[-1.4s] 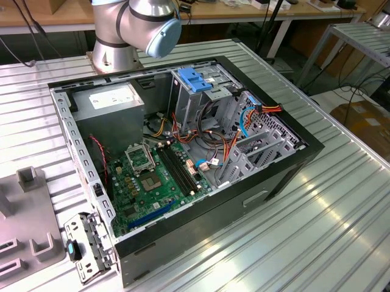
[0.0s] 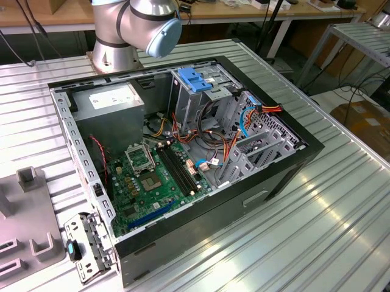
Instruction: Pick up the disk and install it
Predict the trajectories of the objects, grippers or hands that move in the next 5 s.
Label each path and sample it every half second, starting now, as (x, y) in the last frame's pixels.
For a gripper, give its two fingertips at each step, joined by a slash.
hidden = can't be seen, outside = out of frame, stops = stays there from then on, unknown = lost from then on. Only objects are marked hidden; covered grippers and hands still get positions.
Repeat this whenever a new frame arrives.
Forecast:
hard disk in blue caddy: hidden hidden hidden hidden hidden hidden (5, 90) (6, 87) (8, 81) (9, 76) (11, 71)

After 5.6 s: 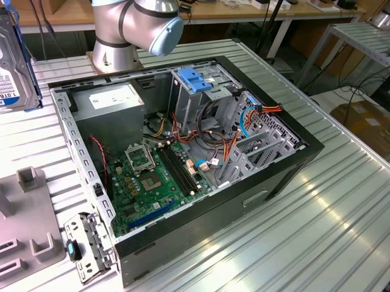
hard disk in blue caddy: (13, 66) (16, 65) (18, 64) (20, 63) (23, 62) (25, 61) (29, 61) (33, 60) (35, 61) (37, 62) (42, 62)
gripper: outside outside outside outside outside outside outside outside outside outside/(1, 55) (5, 43)/(8, 54)

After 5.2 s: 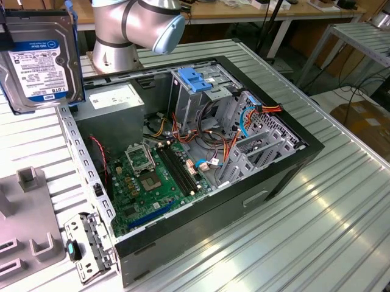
hard disk in blue caddy: (44, 61) (50, 61) (58, 60) (63, 59) (67, 58) (72, 58) (75, 58) (76, 59) (77, 59) (79, 59) (81, 59)
gripper: (9, 43)/(11, 54) (15, 42)/(18, 53) (26, 41)/(29, 52) (34, 40)/(37, 51) (40, 40)/(44, 50) (47, 39)/(51, 49) (49, 39)/(53, 49) (51, 40)/(55, 50) stops

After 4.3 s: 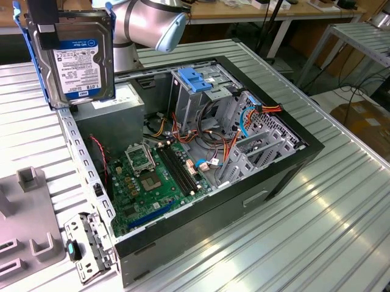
hard disk in blue caddy: (77, 60) (80, 59) (83, 59) (86, 58) (90, 58) (90, 59) (92, 59) (97, 59) (101, 60) (105, 60) (109, 60)
gripper: (52, 41)/(56, 51) (52, 40)/(57, 51) (55, 40)/(60, 51) (62, 40)/(66, 50) (66, 39)/(70, 49) (67, 40)/(72, 50) (68, 40)/(73, 50) (73, 41)/(78, 52) (76, 43)/(81, 53) (80, 42)/(85, 53) (87, 42)/(93, 52)

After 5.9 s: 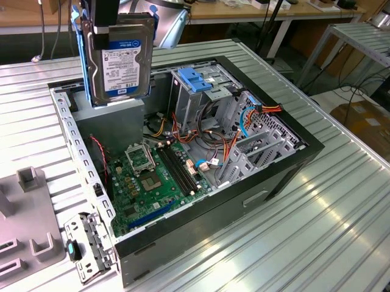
hard disk in blue caddy: (119, 59) (122, 59) (126, 60) (131, 61) (133, 62) (135, 63) (138, 64) (139, 65) (140, 67) (141, 68) (142, 70)
gripper: (99, 41)/(105, 50) (103, 40)/(109, 50) (107, 41)/(113, 51) (112, 42)/(118, 52) (116, 44)/(123, 54) (119, 46)/(126, 56) (120, 46)/(126, 56) (120, 46)/(127, 56) (120, 46)/(127, 56) (122, 48)/(129, 58) (124, 52)/(131, 62)

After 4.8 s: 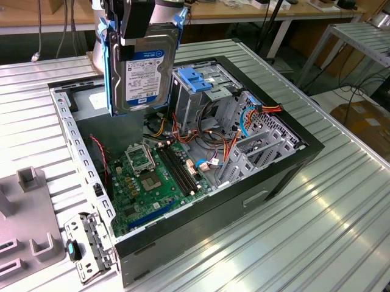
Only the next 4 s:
hard disk in blue caddy: (141, 69) (143, 71) (143, 72) (143, 72) (143, 72) (143, 72) (144, 73) (146, 76) (151, 80)
gripper: (124, 51)/(130, 61) (125, 53)/(132, 63) (126, 53)/(133, 64) (126, 54)/(133, 64) (126, 54)/(133, 64) (126, 54)/(133, 64) (126, 54)/(133, 64) (128, 57)/(135, 68) (132, 62)/(140, 73)

